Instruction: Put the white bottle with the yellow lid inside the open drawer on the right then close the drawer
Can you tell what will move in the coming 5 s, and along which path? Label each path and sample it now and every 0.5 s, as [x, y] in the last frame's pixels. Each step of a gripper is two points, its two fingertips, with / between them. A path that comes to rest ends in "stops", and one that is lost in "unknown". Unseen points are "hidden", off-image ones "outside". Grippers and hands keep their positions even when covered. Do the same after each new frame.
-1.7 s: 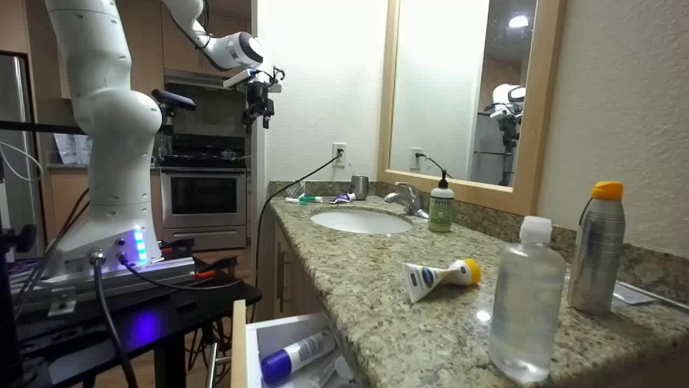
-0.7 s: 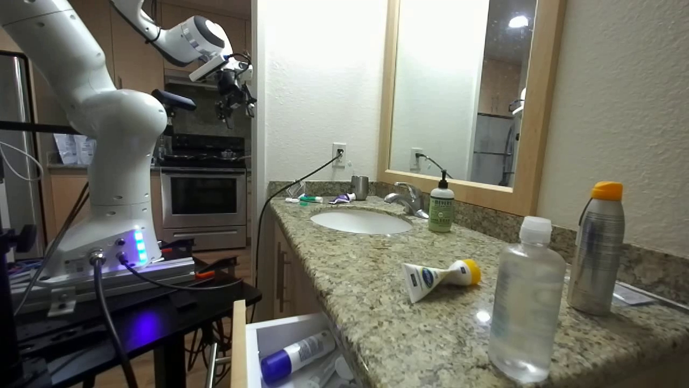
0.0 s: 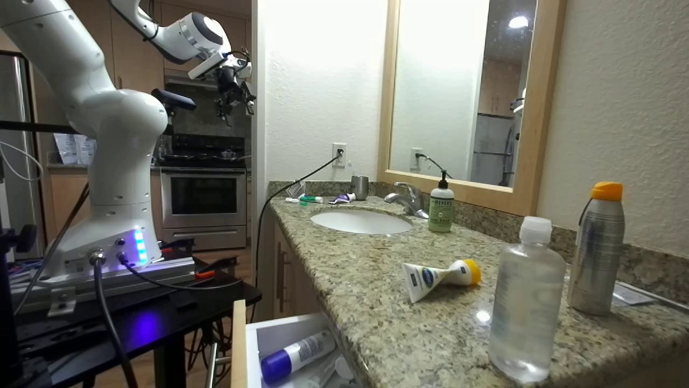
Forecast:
gripper: [252, 114]/[232, 125] [252, 114]/[233, 125] [260, 111]/[243, 123] [298, 98]/[287, 110] [308, 98]/[298, 110] [335, 105]/[325, 114] [378, 110]/[376, 118] [416, 129]/[425, 133] [428, 129]/[429, 133] [479, 166]/[458, 173] [488, 194]/[464, 200]

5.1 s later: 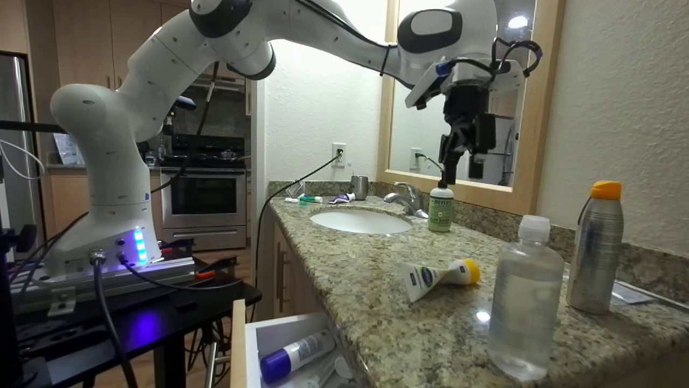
white tube with yellow lid: [440, 277] [440, 277] [440, 277] [440, 277] [440, 277] [440, 277] [440, 277] [440, 277] [430, 274] [412, 264] [411, 263]
gripper: [477, 179]/[451, 186] [458, 198]/[424, 194] [464, 221]/[425, 216] [470, 207]/[423, 198] [461, 257]/[420, 235] [466, 264]/[428, 242] [478, 274]/[445, 254] [479, 277]/[445, 257] [458, 273]/[440, 258] [451, 254]/[446, 249] [454, 245]/[448, 240]

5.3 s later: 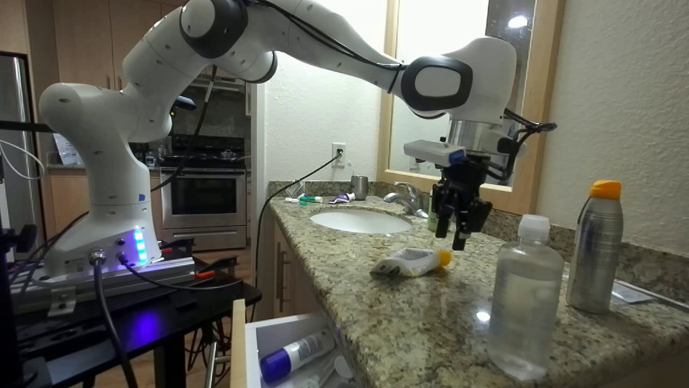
white tube with yellow lid: [411, 263] [411, 263] [411, 263] [414, 261] [428, 249] [456, 221] [451, 179] [393, 165] [378, 213] [362, 260] [351, 295]
gripper: [458, 251]/[441, 240] [447, 269]/[417, 246] [429, 278]/[400, 251] [423, 280]/[402, 261] [414, 270]/[409, 266] [459, 239]/[456, 237] [459, 196]/[454, 196] [391, 188]/[384, 187] [334, 223]/[326, 220] [338, 229]/[329, 225] outside

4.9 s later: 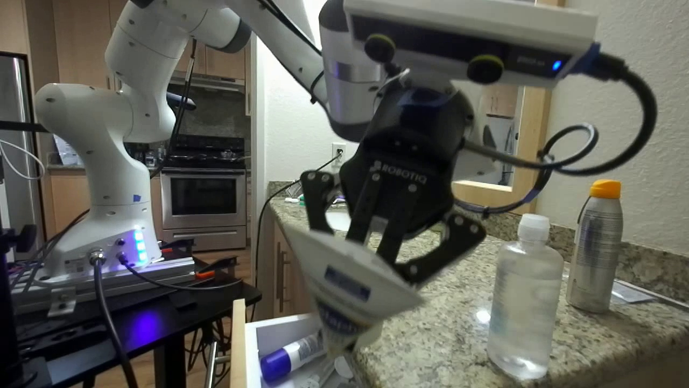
white tube with yellow lid: [351, 295] hidden hidden [146, 336] [184, 324] [186, 325] [188, 313] [201, 304] [229, 286] [282, 254] [325, 225]
gripper: [347, 347]/[335, 342] outside outside [154, 365]/[143, 369] [179, 341]/[173, 343] [185, 333]/[180, 334] [197, 314]/[193, 315] [200, 309]/[196, 309] [244, 287]/[241, 288] [299, 260]/[296, 262] [350, 226]/[347, 229]

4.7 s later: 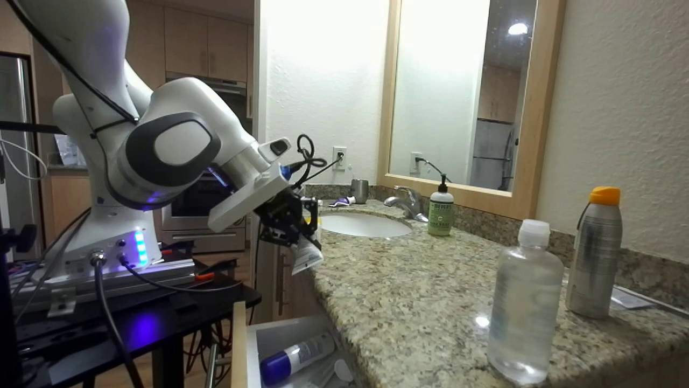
white tube with yellow lid: [307, 238] [332, 219] [239, 266] [214, 310] [261, 340] [297, 366] [289, 373] [289, 373] [289, 373] [289, 373] hidden
wooden drawer with metal handle: [286, 354] [286, 354] [286, 354] [286, 354] [286, 354] [286, 354] [286, 354] [286, 354] [287, 354] [299, 353] [320, 351]
white spray can with blue cap: [298, 356] [298, 356] [298, 356] [298, 356] [298, 356] [298, 354] [295, 347] [295, 347] [296, 347] [315, 343] [344, 337]
gripper: [317, 245]/[314, 247] [354, 219]/[350, 223] [262, 268]/[257, 271] [230, 317]/[225, 319] [280, 301]/[275, 303] [302, 313]/[271, 324] [289, 315]/[237, 330] [276, 311]/[217, 327] [277, 329]/[219, 341] [301, 330]/[252, 345] [344, 287]/[303, 313]

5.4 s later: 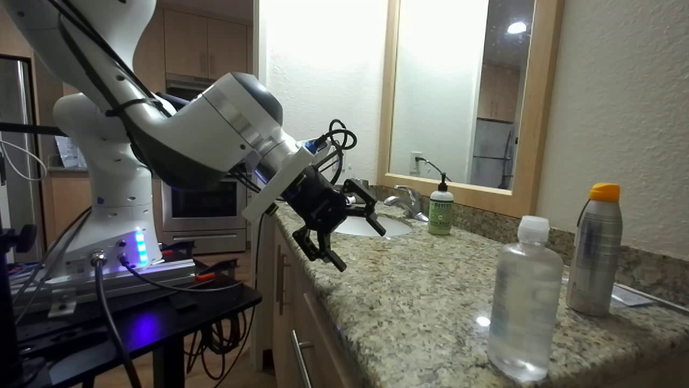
gripper: [380, 233]/[344, 265] [362, 225]/[326, 254] [345, 234]/[301, 265] [280, 277]/[227, 302] [243, 337]/[187, 345] [289, 345]/[242, 348] [303, 342]/[253, 358] [339, 257]/[289, 287] [371, 193]/[331, 226] [364, 163]/[327, 194] [358, 175]/[327, 198]

